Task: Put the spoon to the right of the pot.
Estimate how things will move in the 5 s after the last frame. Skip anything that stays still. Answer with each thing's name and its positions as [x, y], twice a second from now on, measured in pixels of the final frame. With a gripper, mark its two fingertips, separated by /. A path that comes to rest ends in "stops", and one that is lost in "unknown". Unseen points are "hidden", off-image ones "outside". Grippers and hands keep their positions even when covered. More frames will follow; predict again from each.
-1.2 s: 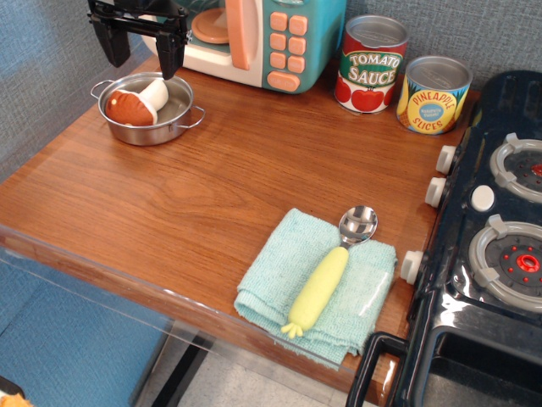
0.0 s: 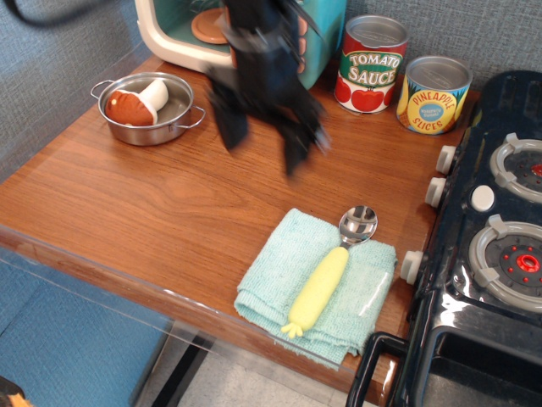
yellow-handled spoon: [330, 271] [330, 271] [330, 271] [330, 271] [324, 255] [317, 234] [290, 194] [247, 138] [257, 135] stops
black robot gripper: [232, 148]/[291, 174] [296, 271]/[358, 320] [300, 291]/[360, 342] [277, 285]/[338, 329] [272, 275]/[324, 309] [271, 264]/[311, 286] [250, 228]/[283, 242] [212, 167]/[243, 178] [224, 160]/[250, 171] [219, 147]/[255, 162] [213, 122]/[263, 141]

